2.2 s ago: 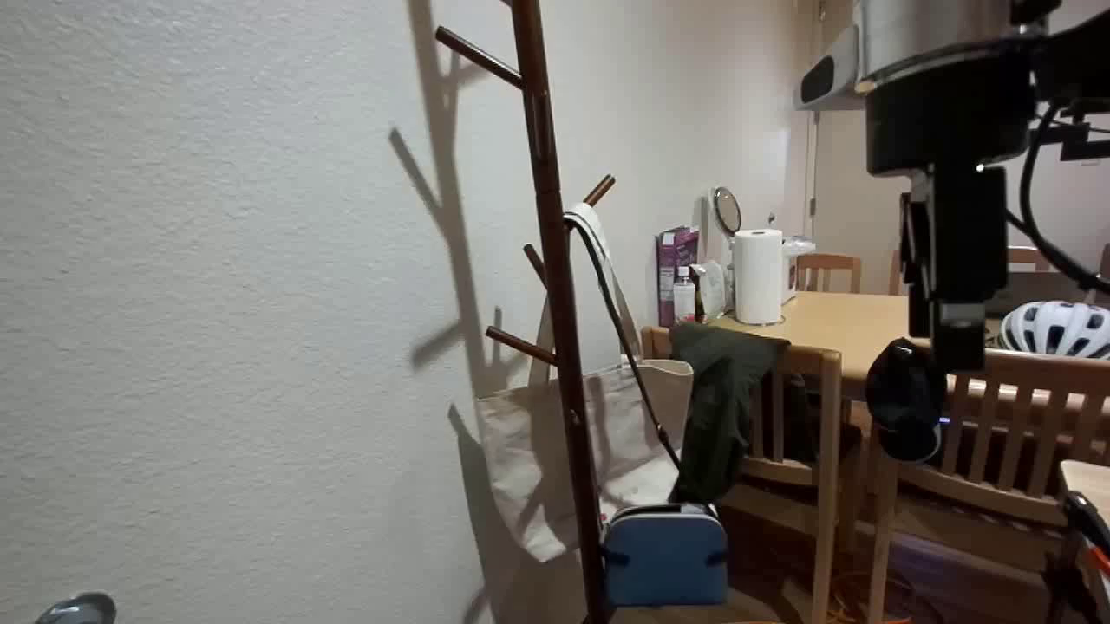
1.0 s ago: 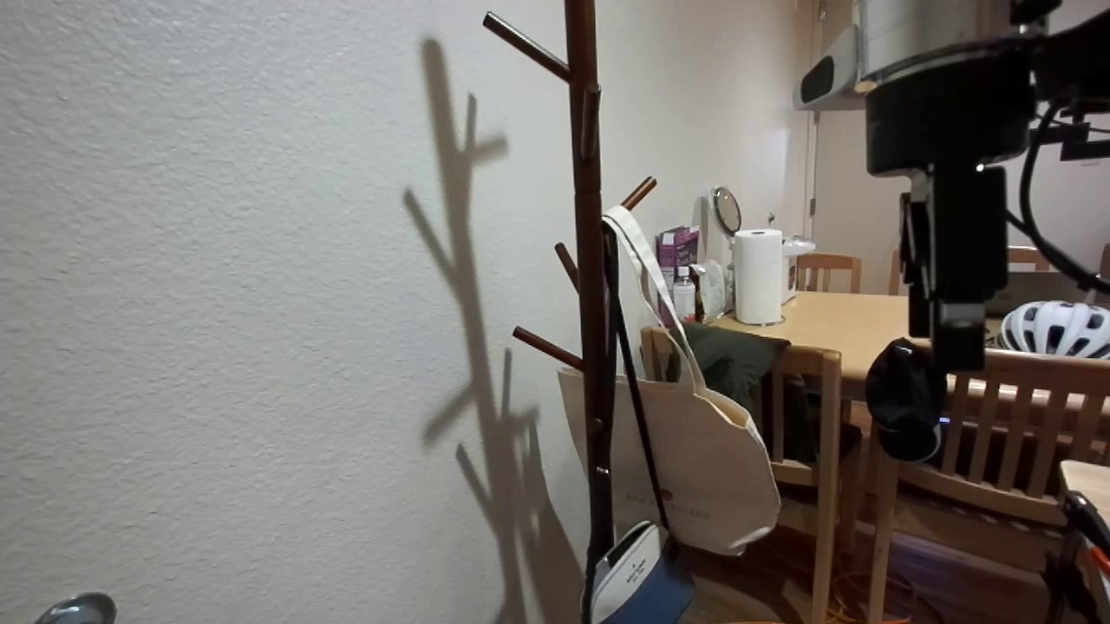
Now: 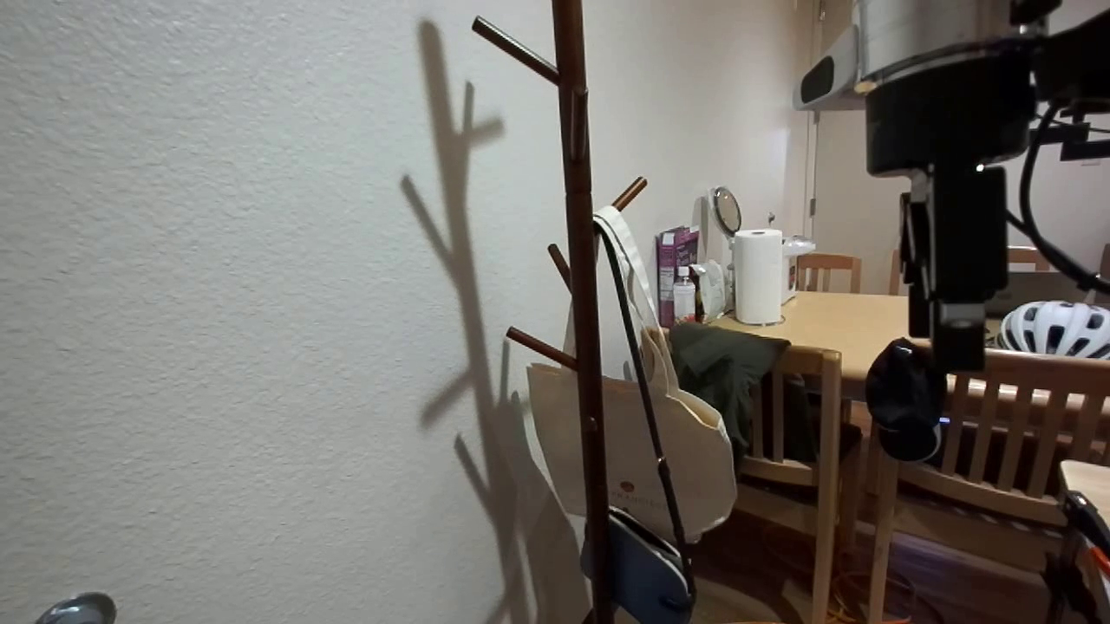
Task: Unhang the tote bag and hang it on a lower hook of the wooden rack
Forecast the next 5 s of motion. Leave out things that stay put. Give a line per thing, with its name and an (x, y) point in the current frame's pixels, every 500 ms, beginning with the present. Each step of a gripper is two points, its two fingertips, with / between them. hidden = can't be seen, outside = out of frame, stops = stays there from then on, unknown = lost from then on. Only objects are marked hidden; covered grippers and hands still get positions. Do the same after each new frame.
cream canvas tote bag: (631, 423) (659, 434) stops
gripper: (930, 338)/(955, 367) (910, 314)/(923, 346) (881, 257)/(881, 293) (849, 212)/(856, 241) (837, 203)/(843, 233) (763, 192)/(772, 219) (711, 215)/(720, 240) (680, 200)/(678, 226) (650, 221)/(638, 245) (642, 232)/(628, 258) (628, 247)/(618, 269)

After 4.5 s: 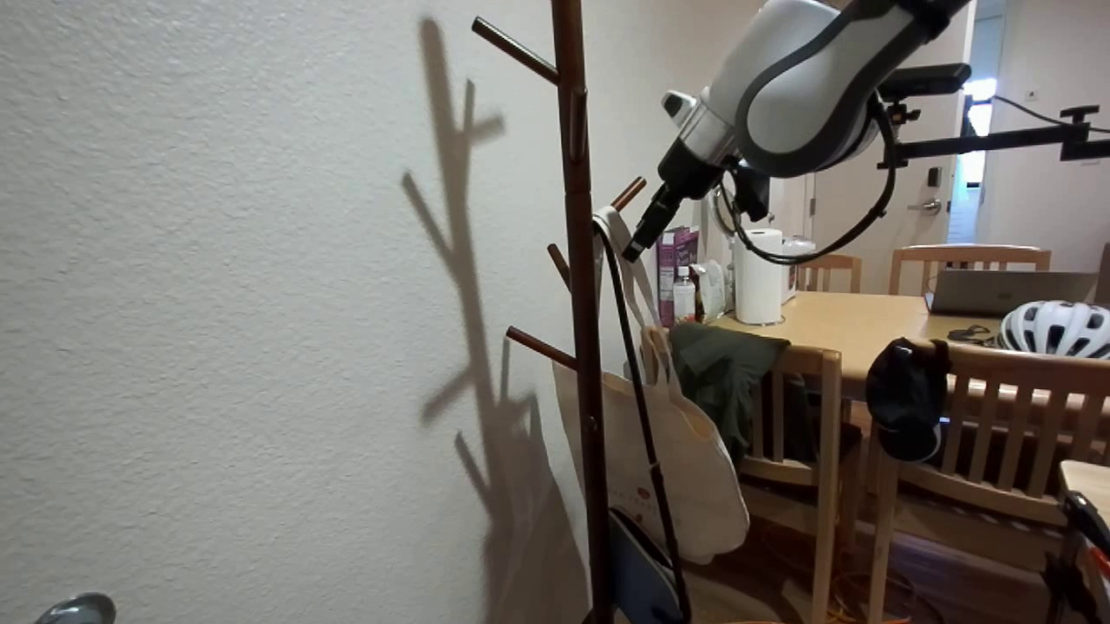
cream canvas tote bag: (657, 433) (657, 433) (655, 430) (656, 434) (660, 439) (661, 440) (657, 438) (653, 436) (650, 430) (649, 420) (649, 410)
gripper: (641, 233)/(627, 259) (627, 247)/(618, 269) (616, 226)/(612, 234) (616, 239)/(614, 243) (620, 237)/(615, 255) (623, 225)/(620, 255) (619, 230)/(617, 259) (610, 226)/(611, 255) (600, 232)/(600, 245) (602, 234)/(602, 235) (622, 214)/(621, 216)

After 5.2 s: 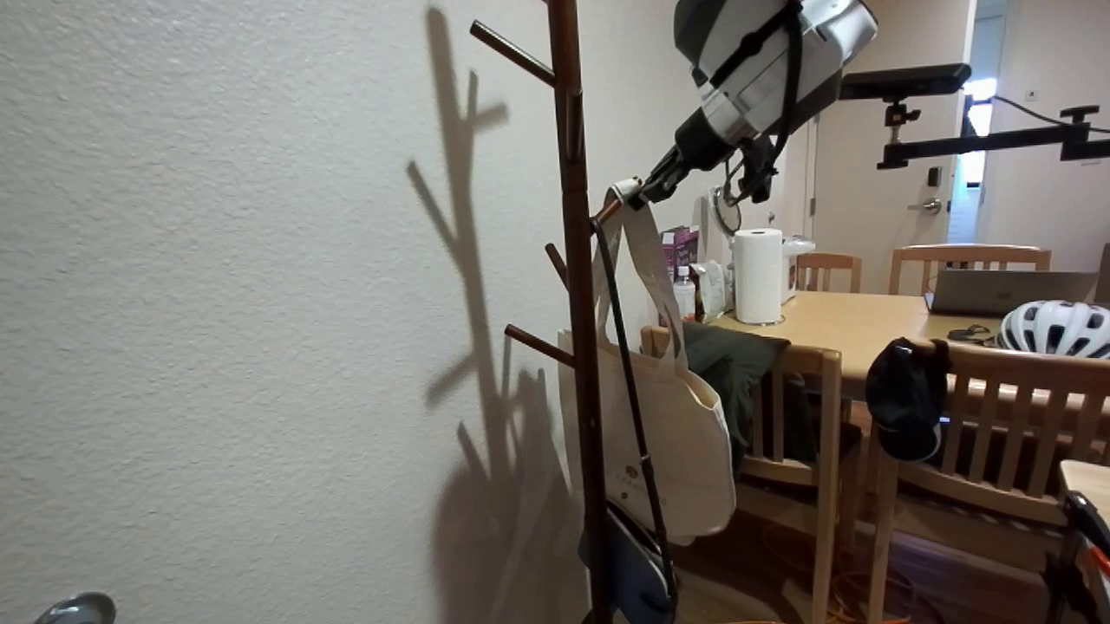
cream canvas tote bag: (649, 406) (685, 383) (716, 363) (711, 373) (690, 470) (676, 518) (653, 530) (633, 528) (633, 527) (629, 528) (624, 537)
blue shoulder bag with black strap: (631, 546) (632, 547) (634, 548) (636, 548) (631, 548) (632, 548) (633, 546) (618, 537) (612, 534) (620, 538) (626, 543)
gripper: (633, 205)/(632, 206) (673, 173)/(672, 174) (701, 145)/(700, 146) (671, 170)/(670, 172) (627, 269)/(627, 271) (605, 324)/(606, 325) (581, 336)/(583, 337) (553, 331)/(553, 332) (549, 339)/(549, 341) (541, 353)/(541, 354) (535, 356)/(534, 357)

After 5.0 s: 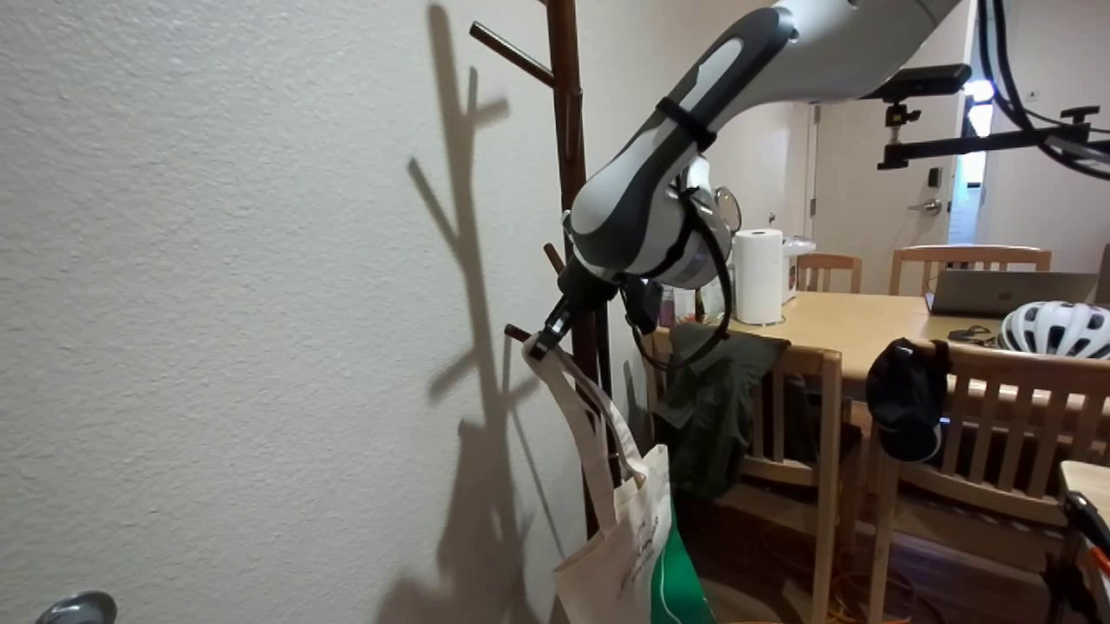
cream canvas tote bag: (624, 537) (622, 540) (621, 553) (619, 556) (617, 557) (617, 559) (622, 572) stops
gripper: (535, 356)/(534, 357) (523, 366)/(521, 368) (532, 389)/(531, 390) (538, 430)/(536, 431) (560, 384)/(558, 384) (578, 366)/(576, 366) (578, 379)/(575, 379) (569, 418)/(567, 419) (571, 420)/(569, 421) (559, 423)/(547, 431) (551, 441)/(526, 476)

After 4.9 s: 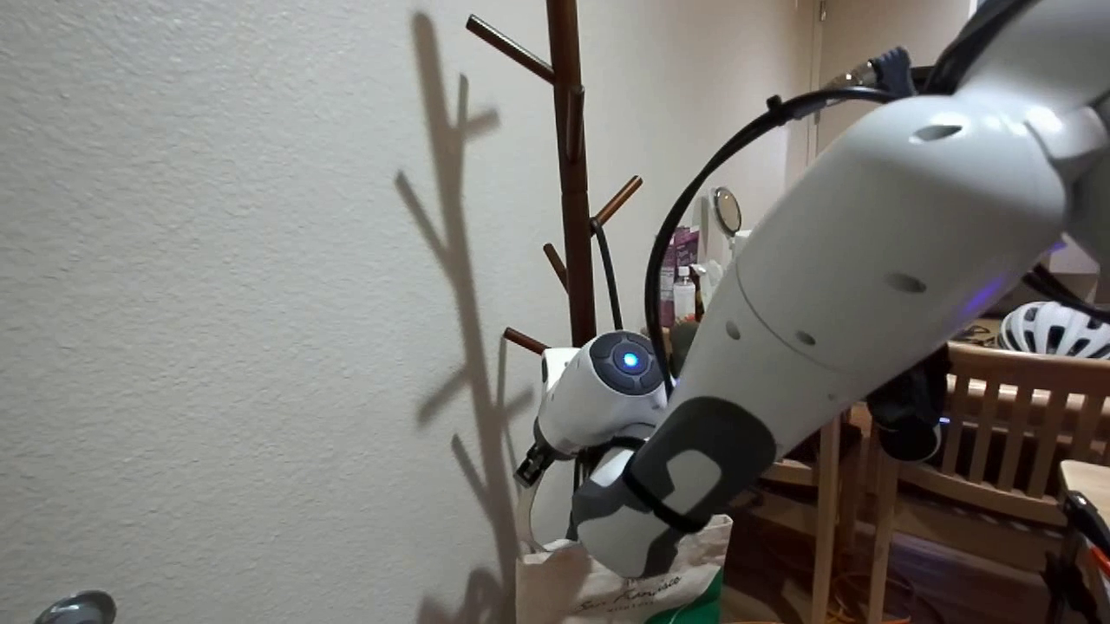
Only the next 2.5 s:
cream canvas tote bag: (623, 572) (619, 579) (610, 579) (602, 579) (593, 579) (609, 582)
gripper: (549, 442)/(525, 473) (562, 439)/(539, 491) (577, 415)/(567, 470) (625, 358)/(640, 401) (668, 328)/(701, 363) (670, 329)/(686, 368)

